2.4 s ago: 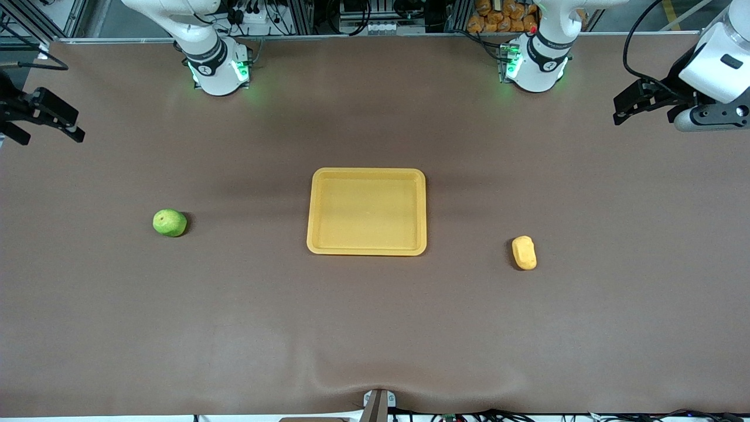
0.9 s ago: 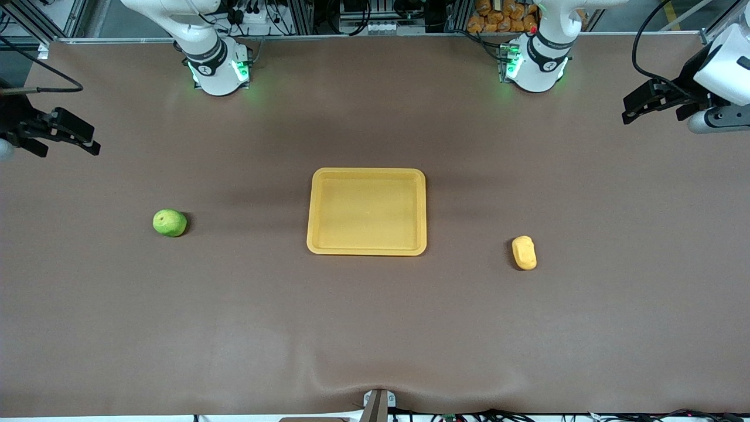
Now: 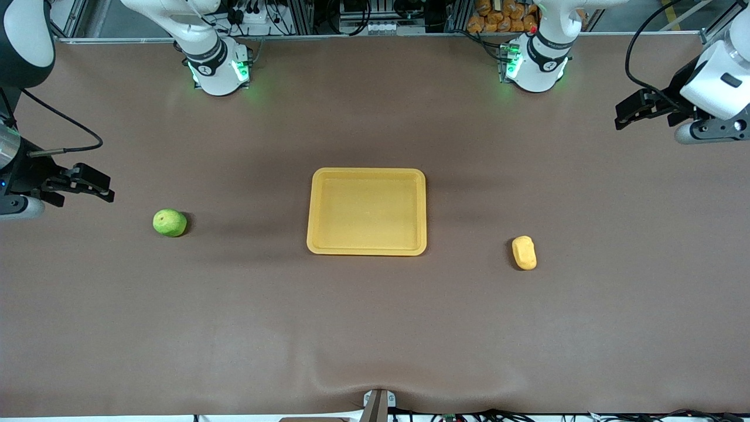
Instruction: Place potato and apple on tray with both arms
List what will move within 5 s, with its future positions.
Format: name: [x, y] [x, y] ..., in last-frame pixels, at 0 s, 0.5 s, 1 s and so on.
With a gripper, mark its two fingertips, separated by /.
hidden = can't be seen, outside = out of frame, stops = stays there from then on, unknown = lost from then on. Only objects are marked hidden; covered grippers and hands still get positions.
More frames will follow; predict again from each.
yellow potato: [524, 252] [524, 252] [524, 252] [524, 252] [524, 252] [524, 252] [524, 252] [524, 252] [523, 253] [510, 254] [497, 255]
robot's left gripper: [622, 130]/[672, 125] [612, 144]/[660, 140] [596, 167]/[640, 164] [579, 191]/[619, 189] [549, 217]/[585, 217] [530, 240]/[562, 239] [520, 249]/[550, 245] [519, 255]/[545, 252] [522, 259]/[537, 257] [518, 263]/[534, 261] [491, 260]/[507, 260]
robot's right gripper: [65, 202]/[111, 198] [67, 219]/[114, 210] [88, 244]/[137, 227] [86, 248]/[135, 229] [84, 248]/[132, 230] [83, 248]/[132, 230] [92, 250]/[140, 228] [90, 251]/[137, 229] [96, 246]/[139, 230] [118, 248]/[154, 239] [133, 233]/[165, 226]

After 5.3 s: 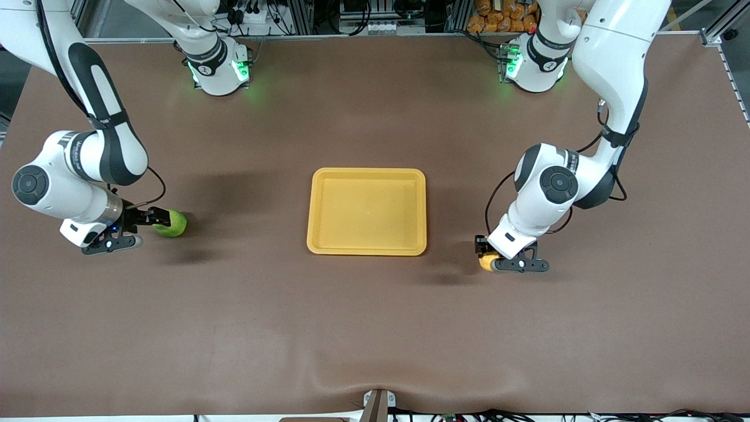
green apple: [170, 223] [169, 224] [169, 225] [186, 224] [239, 215] [281, 202] [308, 197] [327, 199] [332, 199] stops
yellow potato: [489, 256] hidden hidden hidden hidden hidden hidden [405, 215] stops
robot's left gripper: [483, 258]/[499, 258] [458, 249]/[475, 251] [415, 228]/[433, 230] [394, 215]/[411, 216] [395, 210]/[411, 210] [398, 216]/[413, 216] [396, 224]/[428, 221] [442, 231]/[481, 226] [501, 229]/[544, 220] [549, 223]/[596, 216] [585, 203]/[633, 197]
robot's right gripper: [136, 229]/[167, 223] [150, 224]/[179, 219] [156, 224]/[180, 218] [166, 229]/[191, 219] [231, 213]/[255, 206] [270, 194]/[296, 195] [301, 191]/[327, 188] [312, 199]/[338, 195] [322, 197]/[347, 192] stops

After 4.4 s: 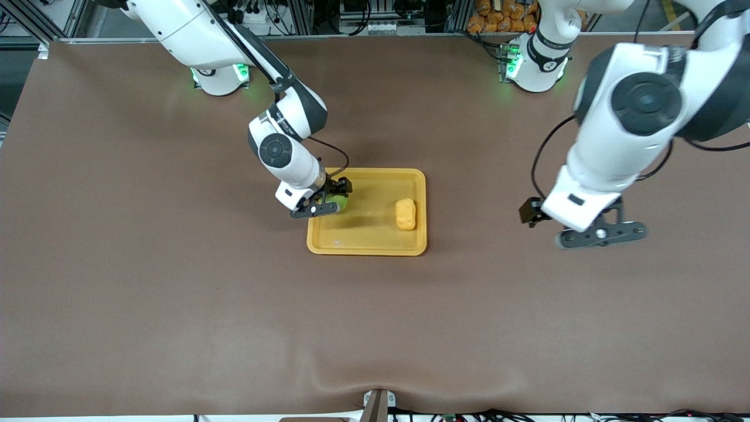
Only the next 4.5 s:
robot's left gripper: [536, 226]/[583, 220] [579, 208]/[627, 201] [595, 188]/[645, 181] [602, 178]/[653, 172] [624, 159]/[678, 154] [631, 131]/[684, 125] [629, 125]/[681, 120] [624, 121]/[676, 116] [623, 118]/[675, 114] [629, 117]/[682, 114]
robot's right gripper: [320, 198]/[345, 194] [320, 198]/[345, 194] [318, 201]/[347, 196] [281, 215]/[312, 214] [209, 197]/[245, 197] [116, 192]/[154, 189] [53, 155]/[93, 153] [37, 136]/[81, 134] [30, 131]/[75, 133] [36, 131]/[82, 133]

